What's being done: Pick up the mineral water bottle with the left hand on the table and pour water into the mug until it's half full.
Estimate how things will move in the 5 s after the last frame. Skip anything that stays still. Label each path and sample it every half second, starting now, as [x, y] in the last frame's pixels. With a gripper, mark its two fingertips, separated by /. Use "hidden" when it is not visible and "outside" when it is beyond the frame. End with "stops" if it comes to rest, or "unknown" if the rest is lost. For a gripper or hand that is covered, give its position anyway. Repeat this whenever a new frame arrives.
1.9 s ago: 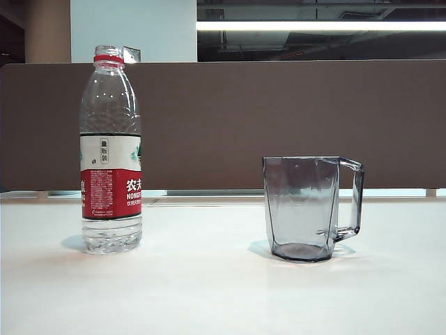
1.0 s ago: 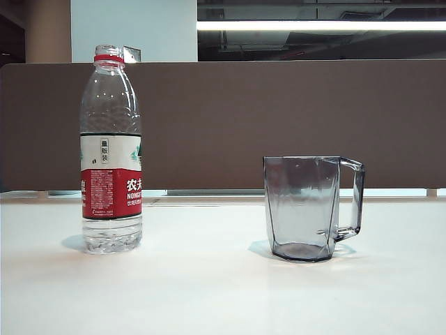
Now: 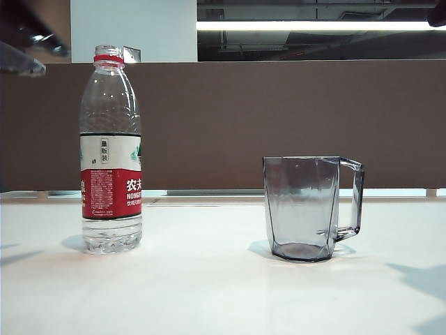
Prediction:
robot's left gripper: [38, 67]/[62, 50] [66, 114]/[105, 95] [94, 159]/[132, 146] [106, 176]/[142, 165] [113, 187]/[148, 178] [119, 176]/[152, 165] [119, 176]/[152, 165] [119, 176]/[152, 165] [121, 175]/[149, 165] [121, 174]/[149, 165] [125, 173]/[144, 167]
robot's right gripper: [430, 23]/[430, 23] [429, 24]/[429, 24] [442, 59]/[442, 59] outside outside stops

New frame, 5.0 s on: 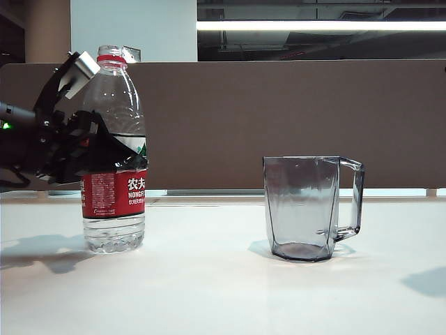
clear water bottle with red label: [114, 154] [124, 151] [146, 145] [165, 133] [194, 137] [213, 137] [227, 137] [225, 143] [217, 145] stops
robot's left gripper: [125, 173]/[144, 167] [122, 169]/[143, 164] [149, 162]/[173, 160] [173, 142]/[198, 142] [192, 142]/[216, 153] [212, 143]/[233, 160] [224, 142]/[240, 164] [222, 149]/[233, 174] [211, 146]/[219, 175] [210, 145]/[213, 175] [211, 145]/[212, 175]

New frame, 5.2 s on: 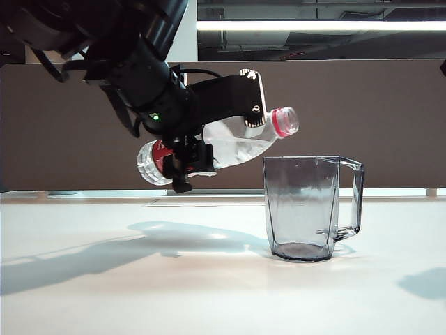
clear water bottle with red label: [214, 145] [225, 145] [223, 144] [222, 142] [222, 142] [222, 141] [221, 141] stops
robot's left gripper: [212, 141]/[213, 172] [222, 139]/[221, 171] [223, 136]/[221, 168] [220, 134]/[217, 166] [220, 134]/[216, 166] [220, 132]/[216, 164] [219, 131]/[214, 163] stops
robot's right gripper: [445, 71]/[445, 71] outside outside outside outside stops

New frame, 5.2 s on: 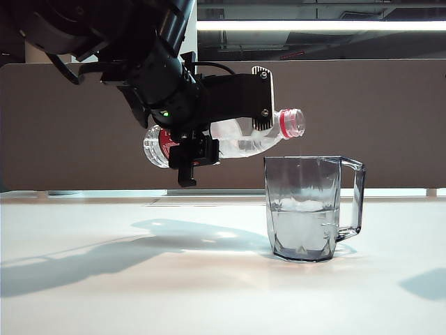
clear water bottle with red label: [220, 137] [215, 128] [198, 106] [170, 117] [150, 126] [148, 128] [134, 138] [120, 152] stops
robot's left gripper: [217, 129]/[217, 161] [213, 130]/[220, 160] [196, 116]/[222, 126] [155, 135]/[185, 135] [143, 145]/[174, 139] [145, 145]/[176, 139] [131, 158]/[163, 153] [119, 169]/[151, 165] [111, 168]/[166, 162] [103, 166]/[158, 166] [88, 167]/[144, 170]

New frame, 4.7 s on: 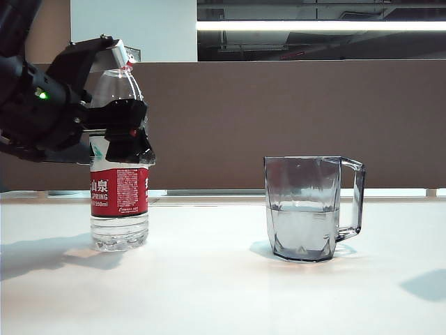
robot's left gripper: [97, 160]/[153, 161] [81, 167]/[138, 170] [66, 140]/[97, 138] [75, 98]/[79, 96] [59, 81]/[62, 79] outside outside outside outside outside outside
robot's right gripper: outside outside [441, 74]/[441, 74] [439, 71]/[439, 71] stops

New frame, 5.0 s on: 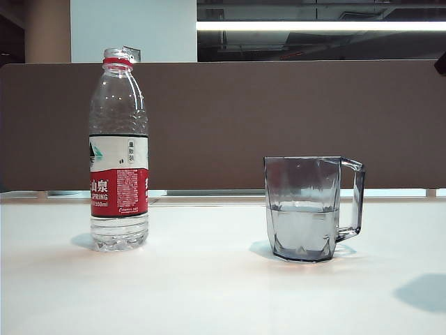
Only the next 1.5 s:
robot's right gripper: [440, 68]/[440, 68] outside outside outside

